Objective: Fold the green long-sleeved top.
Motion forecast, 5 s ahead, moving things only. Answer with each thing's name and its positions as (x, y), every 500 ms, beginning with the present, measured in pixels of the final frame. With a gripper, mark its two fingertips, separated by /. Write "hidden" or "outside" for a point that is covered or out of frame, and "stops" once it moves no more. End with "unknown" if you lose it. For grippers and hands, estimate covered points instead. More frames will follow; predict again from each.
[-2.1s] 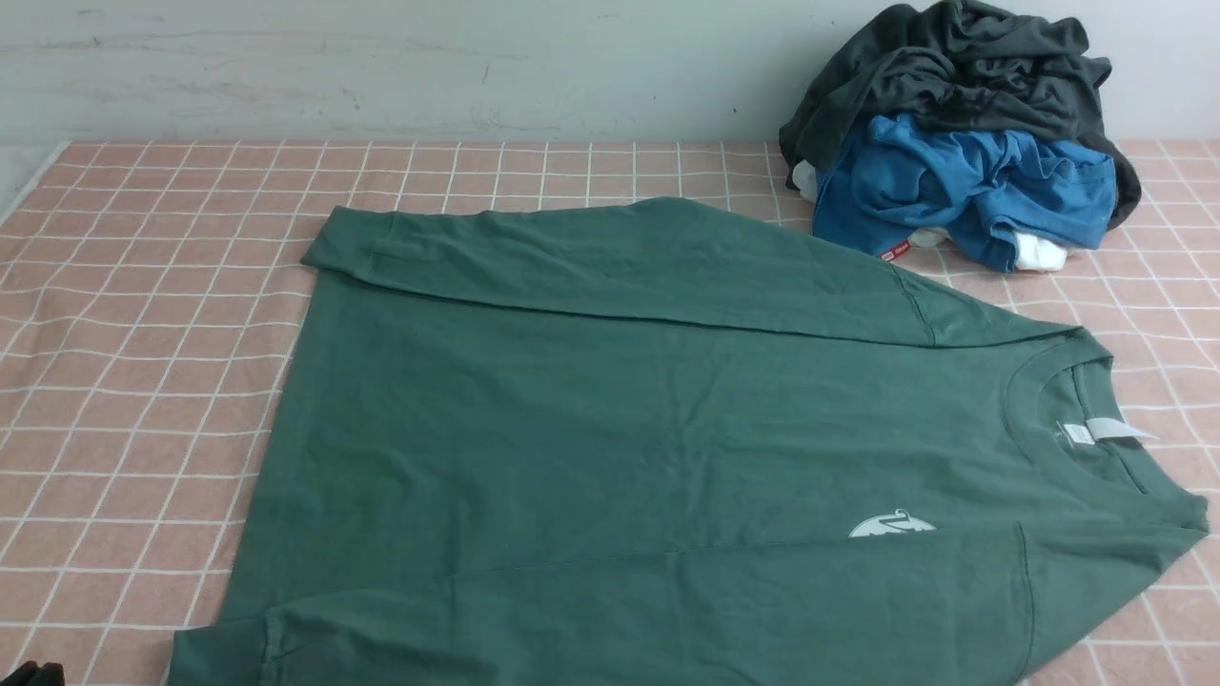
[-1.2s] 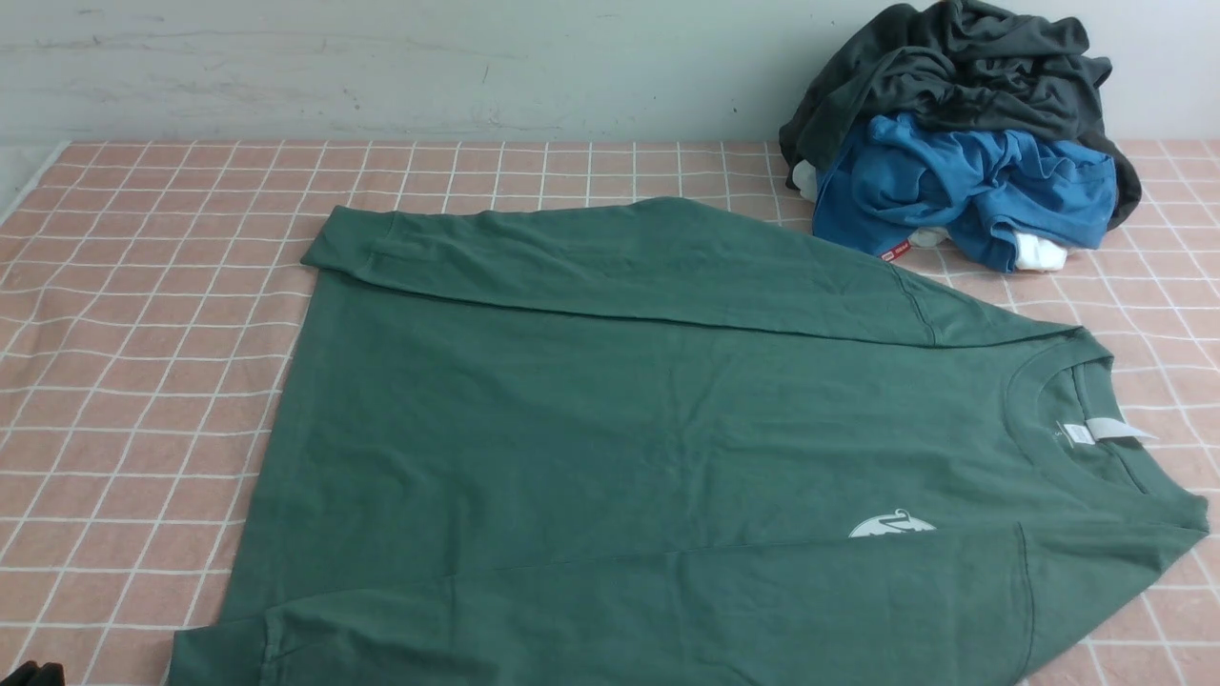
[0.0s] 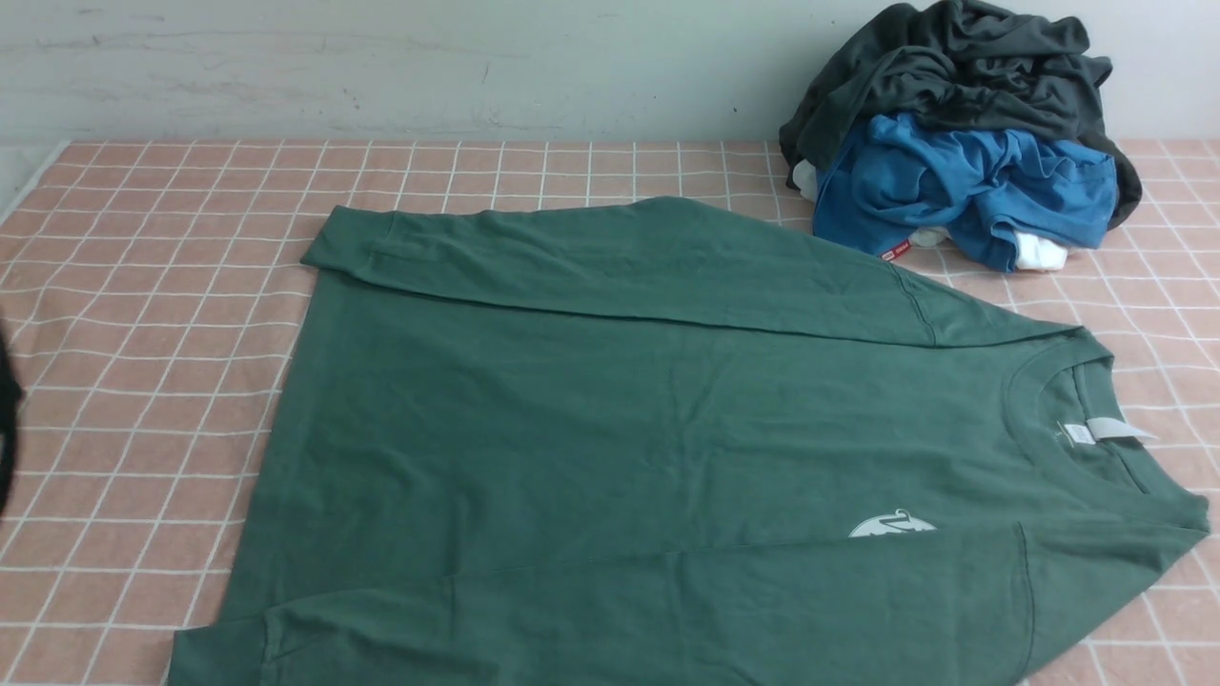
robot's left gripper: outside (154, 625)/(159, 625) (168, 648)/(210, 642) (160, 454)/(161, 453) (227, 325)/(235, 325) (289, 196)/(339, 194) (311, 238)/(319, 237) (259, 184)/(259, 184) (220, 421)/(230, 423) (263, 590)/(326, 650) outside
robot's right gripper: outside (1001, 599)/(1001, 598) (924, 593)/(924, 593) (925, 593)/(925, 593) (924, 597)/(925, 597) (920, 576)/(921, 575) (913, 533)/(914, 533) (922, 551)/(922, 550) (937, 492)/(938, 492) (928, 579)/(928, 579) (911, 581)/(912, 580)

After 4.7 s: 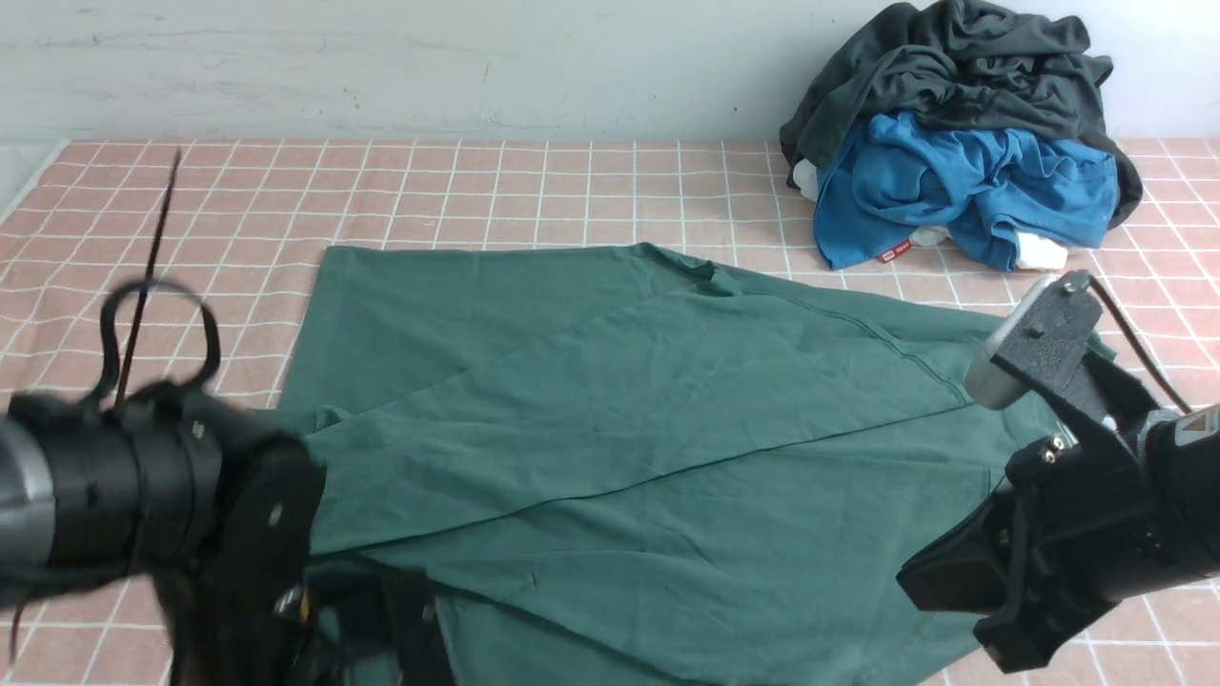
green long-sleeved top: (652, 476) (652, 476) (652, 476) (652, 476) (652, 476) (632, 436) (623, 377) (629, 356) stops
robot's left gripper: outside outside outside outside outside (232, 682)/(234, 683) (234, 284)/(236, 285) (326, 248)/(350, 258) (357, 257)/(398, 269) (440, 297)/(440, 297) (253, 227)/(253, 227)
robot's right gripper: (916, 585)/(916, 584) (911, 579)/(911, 579) (911, 548)/(912, 548) (1058, 603)/(1051, 557) (1049, 638)/(1035, 589) (1056, 551)/(1056, 550) (975, 299)/(975, 298) (917, 278)/(922, 272) (834, 254)/(846, 247) (788, 208)/(790, 207) (981, 168)/(1010, 164)

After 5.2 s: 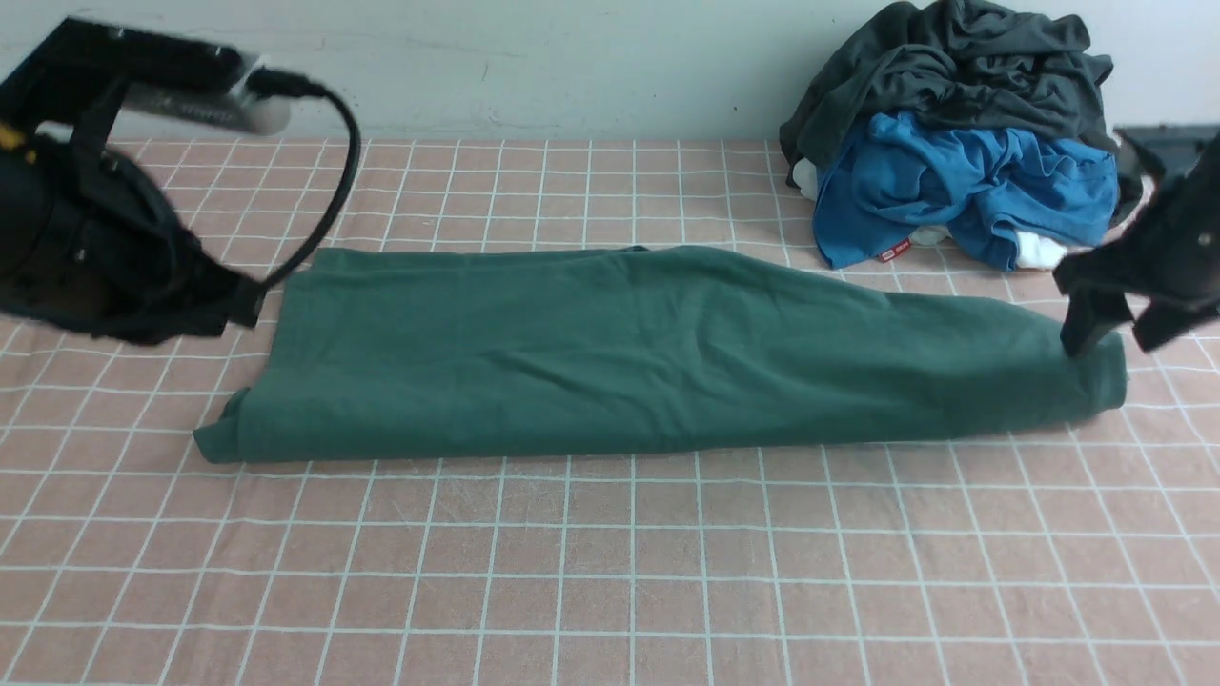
green long-sleeved top: (637, 356) (637, 356) (820, 343) (682, 354) (679, 358) stops
robot's left gripper: (216, 316)/(216, 316) (191, 454)/(191, 454) (206, 454)/(206, 454) (229, 450)/(229, 450) (241, 453)/(241, 453) (280, 450)/(280, 450) (340, 405)/(341, 405) (169, 392)/(169, 392) (171, 485)/(171, 485) stops
robot's right gripper: (1068, 345)/(1131, 343) (1047, 401)/(1083, 402) outside (589, 225)/(593, 224) (499, 227)/(538, 211) (509, 274)/(551, 247) (448, 372)/(448, 372) (690, 63)/(690, 63) (1165, 281)/(1165, 281) (1149, 589)/(1149, 589) outside

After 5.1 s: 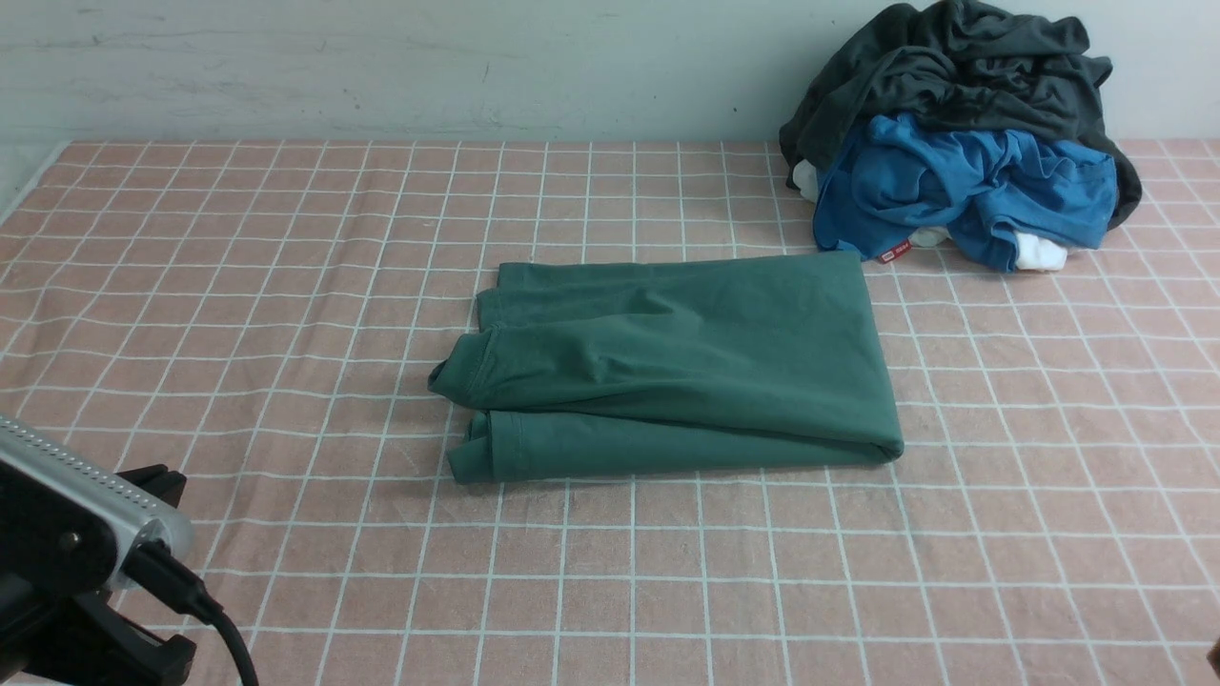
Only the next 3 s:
robot's left gripper: (173, 488)/(173, 488) (180, 499)/(180, 499) (153, 546)/(153, 546) (32, 604)/(32, 604) outside outside outside

